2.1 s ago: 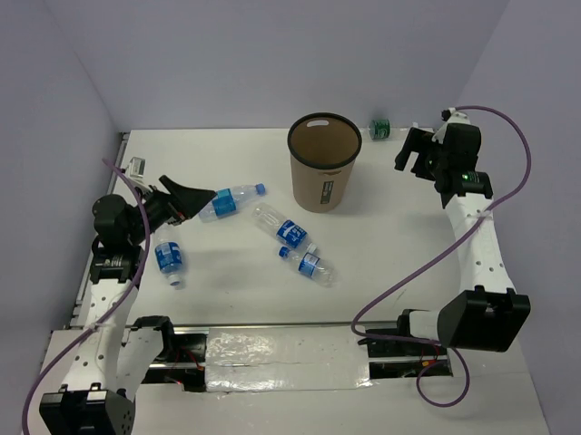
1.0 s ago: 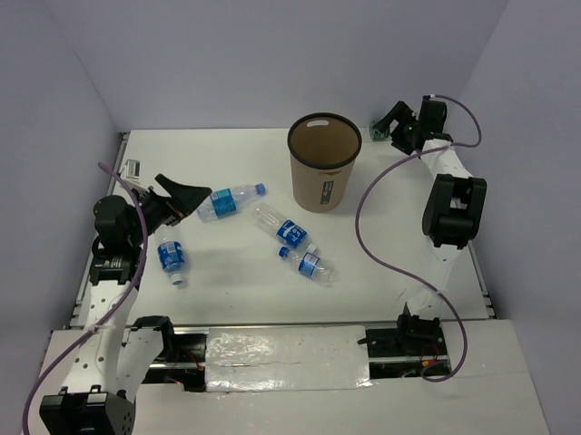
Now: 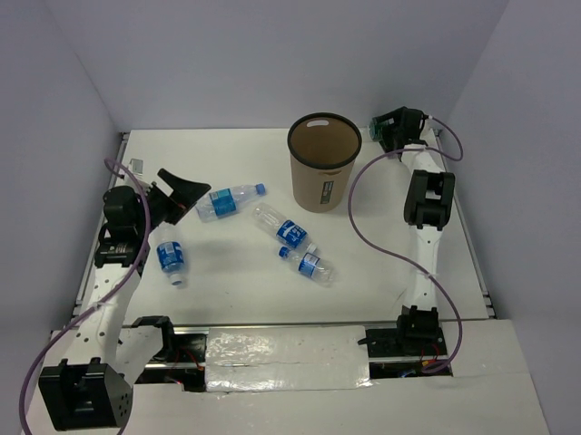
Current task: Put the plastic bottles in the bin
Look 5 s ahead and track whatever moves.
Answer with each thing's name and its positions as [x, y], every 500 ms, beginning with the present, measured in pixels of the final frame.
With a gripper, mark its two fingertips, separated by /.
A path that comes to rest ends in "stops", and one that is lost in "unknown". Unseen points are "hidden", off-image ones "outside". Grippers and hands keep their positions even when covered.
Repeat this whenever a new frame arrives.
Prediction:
clear bottle with green label: [383, 130] [388, 129] [391, 124] [391, 109] [378, 92] [339, 118] [329, 158] [330, 165] stops
robot's left gripper: [195, 200]/[208, 185] [192, 197]/[205, 181] [191, 197]/[204, 183] [189, 202]/[204, 191] [190, 207]/[206, 198] [190, 216]/[206, 203] [206, 211]/[227, 198] [225, 191]/[251, 193] [231, 174]/[252, 188] [230, 195]/[247, 211] [234, 198]/[238, 200]
robot's right gripper: [375, 120]/[381, 142] [382, 122]/[384, 136] [392, 128]/[398, 140] [385, 112]/[399, 119] [380, 86]/[400, 87] [325, 123]/[341, 114] [321, 141]/[340, 121] [333, 191]/[341, 162] [334, 217]/[341, 191] [334, 220]/[341, 195] [334, 225]/[341, 201]

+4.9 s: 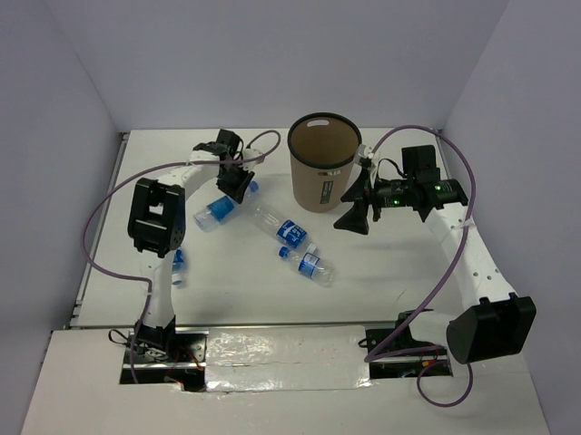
blue-capped bottle with light blue label: [224, 207] [231, 197] [275, 140] [308, 107] [316, 164] [320, 172] [320, 172] [320, 172] hidden [320, 172] [322, 172]
small blue-capped bottle: [308, 266] [308, 266] [308, 266] [308, 266] [308, 266] [307, 266] [304, 267] [298, 273] [284, 191] [314, 109] [310, 147]
robot's left gripper: [234, 198]/[240, 202] [233, 187]/[239, 188] [285, 124]/[290, 126] [310, 83]/[314, 84] [307, 93]/[329, 100] [213, 131]/[243, 139] [184, 215]/[212, 209] [184, 228]/[208, 216] [183, 233]/[206, 220] stops
robot's right gripper: [334, 224]/[341, 200] [333, 246]/[338, 220] [332, 252]/[338, 226] [332, 256]/[340, 229] [313, 267]/[321, 241] [298, 274]/[309, 249] [301, 276]/[310, 259] [296, 279]/[302, 263] [283, 220]/[286, 200] [310, 101]/[326, 87] [314, 132]/[339, 114]

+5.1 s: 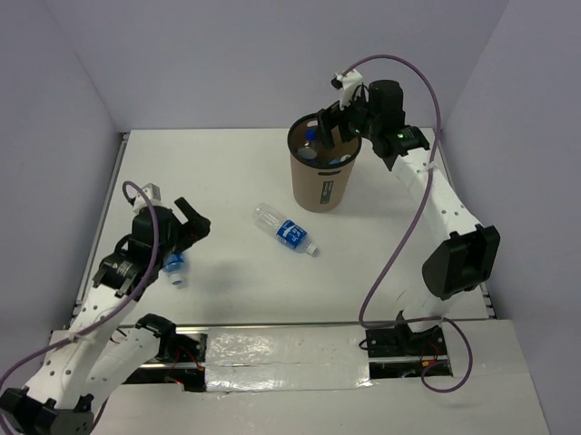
small blue-capped bottle: [309, 154] [312, 164] [312, 165] [312, 165] [312, 165] [312, 165] [312, 165] [313, 165] [316, 163] hidden [318, 163]
white-capped bottle with blue label: [170, 253] [170, 253] [170, 253] [170, 253] [180, 249] [226, 189] [295, 111] [317, 118] [310, 158] hidden [316, 161]
robot's left gripper: [182, 235]/[207, 220] [162, 227]/[188, 210] [154, 237]/[180, 221] [153, 242]/[179, 229] [168, 239]/[176, 234] [219, 178]/[229, 172] [297, 80]/[306, 79] [313, 95]/[328, 97] [308, 98]/[332, 101] [202, 142]/[233, 141] [188, 240]/[211, 230]
robot's right gripper: [315, 133]/[339, 114] [311, 213]/[317, 189] [311, 229]/[317, 205] [311, 230]/[318, 207] [312, 230]/[319, 207] [317, 223]/[325, 196] [335, 197]/[345, 175] [339, 193]/[349, 178] [322, 205]/[333, 185] [275, 223]/[288, 198] [266, 232]/[280, 210]

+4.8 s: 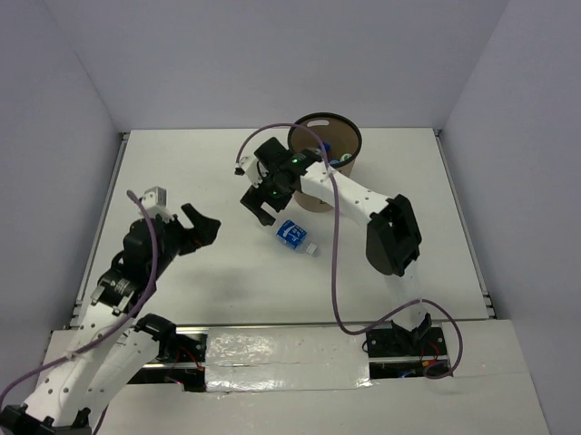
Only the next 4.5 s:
white-capped bottle with blue label: [284, 228] [283, 230] [292, 167] [314, 119] [330, 126] [331, 144] stops
robot's left gripper: [192, 228]/[218, 220] [187, 246]/[209, 232] [190, 244]/[211, 230] [196, 240]/[216, 227] [197, 238]/[218, 226] [200, 235]/[222, 224] [207, 213]/[229, 206] [213, 210]/[234, 204] [210, 212]/[231, 206] [209, 217]/[229, 211]
robot's right gripper: [264, 224]/[279, 202] [270, 240]/[282, 221] [260, 213]/[265, 200] [318, 85]/[333, 75] [314, 115]/[334, 97] [309, 121]/[334, 99] [340, 161]/[369, 145] [349, 188]/[380, 179] stops

